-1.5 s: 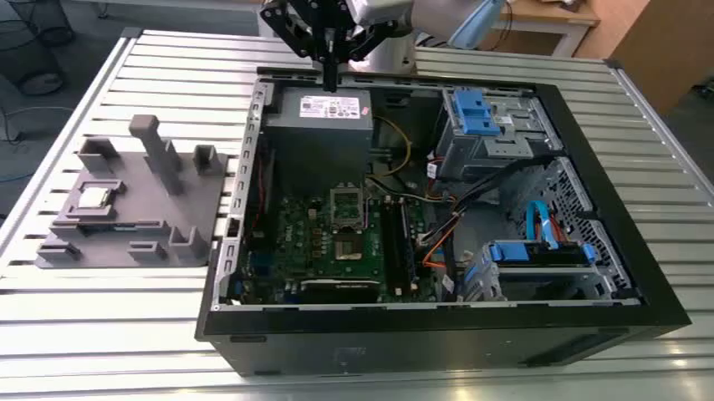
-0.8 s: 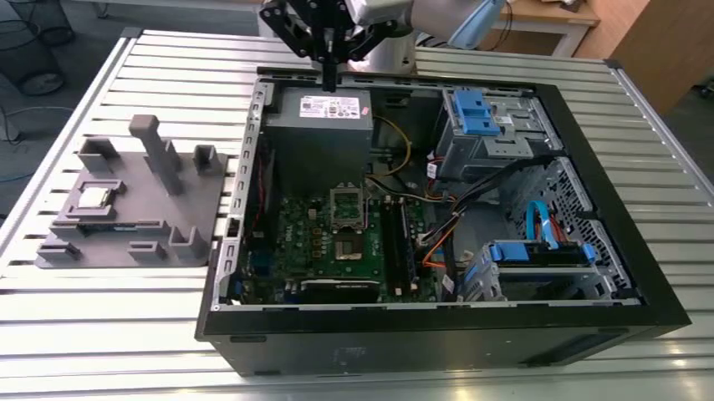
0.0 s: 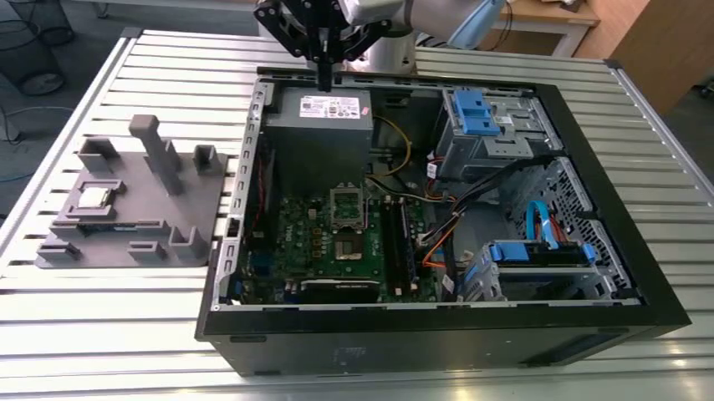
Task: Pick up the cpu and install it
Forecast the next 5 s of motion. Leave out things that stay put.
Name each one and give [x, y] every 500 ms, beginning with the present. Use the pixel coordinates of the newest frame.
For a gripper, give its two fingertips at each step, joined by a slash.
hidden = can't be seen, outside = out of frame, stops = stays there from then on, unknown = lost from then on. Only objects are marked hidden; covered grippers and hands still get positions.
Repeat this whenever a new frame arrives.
gripper: [325, 99]/[324, 99] [319, 99]/[319, 99] [314, 99]/[314, 99] [307, 99]/[306, 99] [299, 99]/[298, 99] [292, 99]/[292, 99] [292, 99]/[291, 99] [291, 99]/[291, 99] [291, 99]/[291, 99] [289, 99]/[288, 99] [283, 99]/[282, 99]

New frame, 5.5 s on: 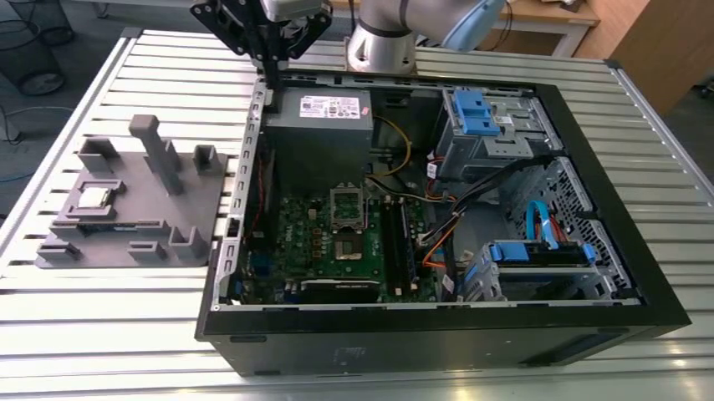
gripper: [275, 99]/[275, 99] [268, 99]/[268, 99] [261, 99]/[260, 99] [253, 99]/[253, 99] [245, 99]/[245, 99] [236, 99]/[236, 99] [228, 99]/[227, 99] [218, 99]/[218, 99] [210, 99]/[209, 99] [201, 99]/[201, 99] [191, 99]/[191, 99]

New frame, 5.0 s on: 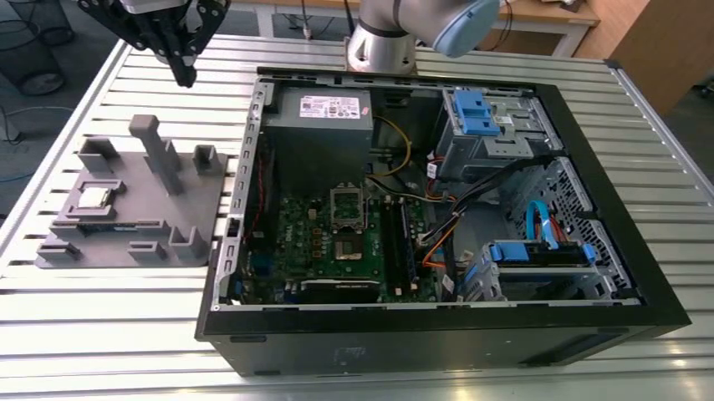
gripper: [191, 99]/[191, 99] [185, 99]/[184, 99] [183, 99]/[183, 99] [183, 99]/[183, 99] [181, 99]/[181, 99] [174, 99]/[173, 99] [164, 99]/[164, 99] [154, 99]/[154, 99] [145, 99]/[144, 99] [136, 99]/[136, 99] [128, 99]/[127, 99]

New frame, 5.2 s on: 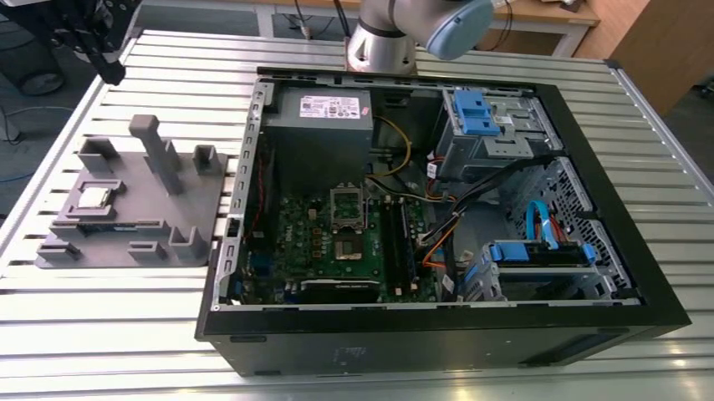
gripper: [124, 99]/[123, 99] [115, 100]/[115, 100] [106, 100]/[105, 100] [98, 100]/[97, 100] [95, 101]/[94, 101] [91, 101]/[91, 101] [91, 101]/[91, 101] [91, 104]/[90, 104] [90, 109]/[89, 109] [90, 115]/[90, 115] [91, 121]/[90, 121]

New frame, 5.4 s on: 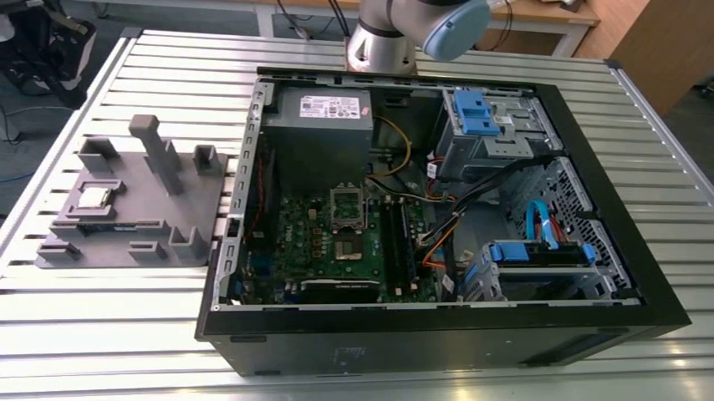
gripper: [91, 125]/[91, 125] [91, 132]/[91, 132] [91, 138]/[90, 138] [90, 144]/[90, 144] [89, 150]/[89, 150] [88, 155]/[88, 155] [88, 159]/[88, 159] stops

